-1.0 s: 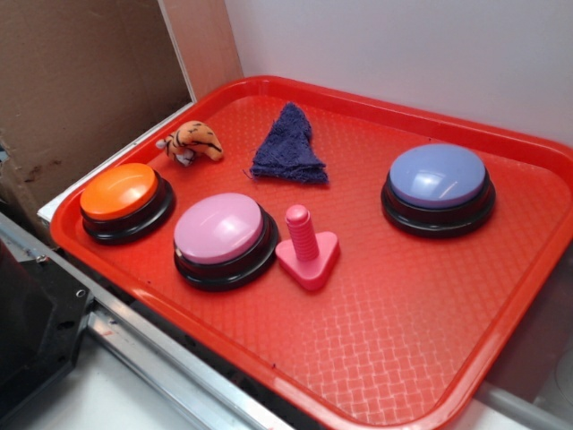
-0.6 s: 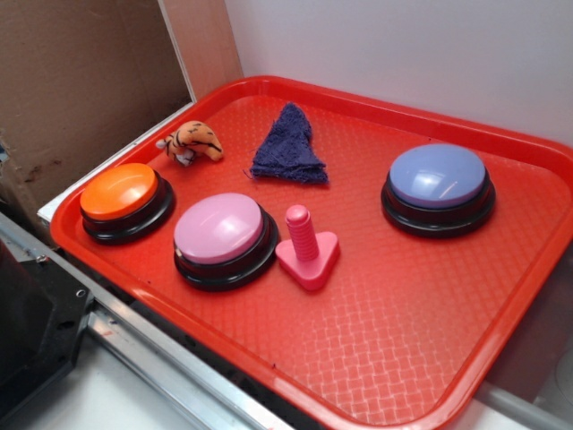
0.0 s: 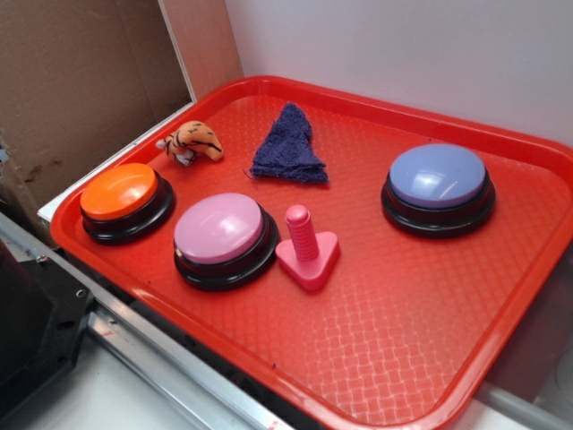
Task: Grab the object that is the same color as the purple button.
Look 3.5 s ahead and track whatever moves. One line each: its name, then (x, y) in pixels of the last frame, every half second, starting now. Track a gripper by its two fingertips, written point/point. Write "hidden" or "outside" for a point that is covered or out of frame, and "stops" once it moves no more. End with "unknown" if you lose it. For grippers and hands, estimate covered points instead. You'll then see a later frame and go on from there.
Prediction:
dark purple cloth: (288, 150) (288, 150) (288, 150) (288, 150) (290, 148) (259, 127) (228, 106) (203, 89)
robot's right gripper: outside (211, 17)/(249, 31) (242, 72)/(278, 90) (267, 123)/(301, 141) (285, 128)/(315, 141) (291, 131)/(309, 138) (254, 116)/(266, 121) (170, 23)/(185, 26)

